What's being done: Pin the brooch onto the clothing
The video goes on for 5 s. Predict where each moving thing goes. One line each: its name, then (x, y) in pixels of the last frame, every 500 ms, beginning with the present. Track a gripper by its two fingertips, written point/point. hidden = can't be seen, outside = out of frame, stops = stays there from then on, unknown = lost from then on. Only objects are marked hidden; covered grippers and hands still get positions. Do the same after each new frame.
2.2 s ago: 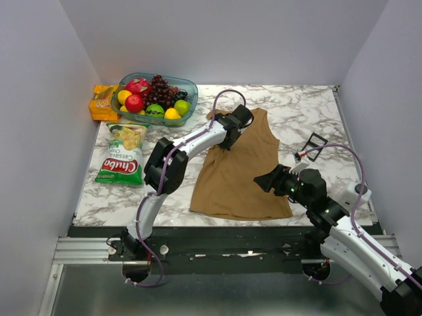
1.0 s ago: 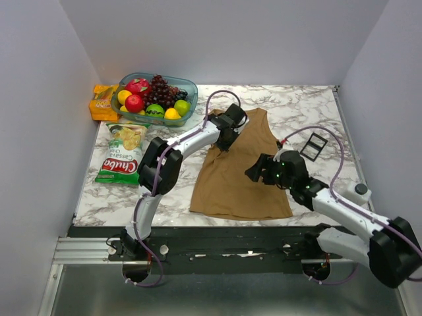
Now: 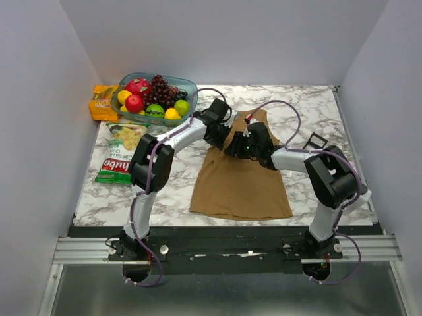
round brooch: hidden hidden hidden (224, 144) (228, 143) hidden (233, 143) stops
robot's left gripper: (222, 148)/(222, 148) (222, 148)/(222, 148) (220, 148)/(220, 148) (220, 147)/(220, 147) (226, 147)/(226, 147) (230, 147)/(230, 147) stops
robot's right gripper: (225, 151)/(233, 152) (228, 152)/(228, 152) (228, 152)/(228, 152) (229, 153)/(229, 153) (229, 154)/(229, 154) (229, 154)/(229, 154) (234, 155)/(235, 155) (234, 152)/(240, 152) stops

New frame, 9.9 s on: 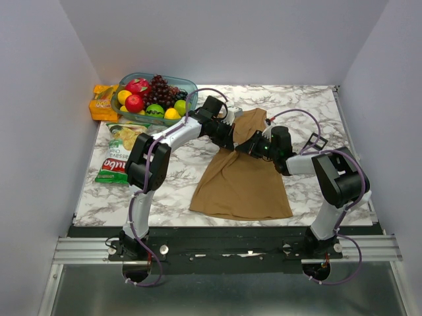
round brooch: (235, 145) (235, 147) (232, 151) (231, 151) (231, 151) (231, 151) (230, 150) (222, 149) (218, 150) stops
robot's left gripper: (234, 150)/(234, 150) (234, 151)/(234, 151) (228, 150)/(236, 153) (213, 136)/(227, 142) (214, 145)/(225, 149) (220, 146)/(226, 148) (226, 145)/(226, 145) (216, 145)/(216, 145) (203, 147)/(203, 147) (194, 144)/(197, 145) (189, 139)/(204, 144)
robot's right gripper: (237, 147)/(238, 147) (238, 147)/(239, 148) (241, 137)/(249, 140) (248, 144)/(258, 146) (271, 142)/(281, 147) (270, 147)/(280, 151) (271, 146)/(276, 148) (271, 147)/(275, 148) (273, 151)/(273, 151) (274, 150)/(274, 150) (265, 144)/(274, 146)

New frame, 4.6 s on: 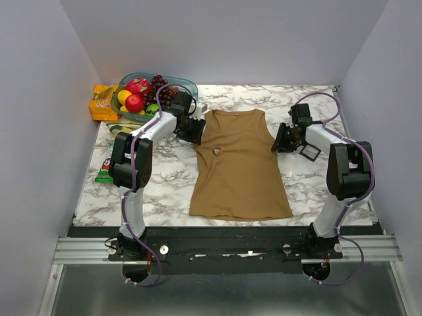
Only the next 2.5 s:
robot's left gripper: (191, 141)/(200, 144) (188, 149)/(202, 153) (195, 173)/(204, 174) (201, 180)/(201, 180) (193, 183)/(193, 183) (178, 174)/(197, 175)
robot's right gripper: (271, 149)/(277, 151) (263, 148)/(271, 150) (269, 147)/(279, 148) (271, 151)/(281, 152) (273, 154)/(283, 156) (276, 155)/(290, 157)

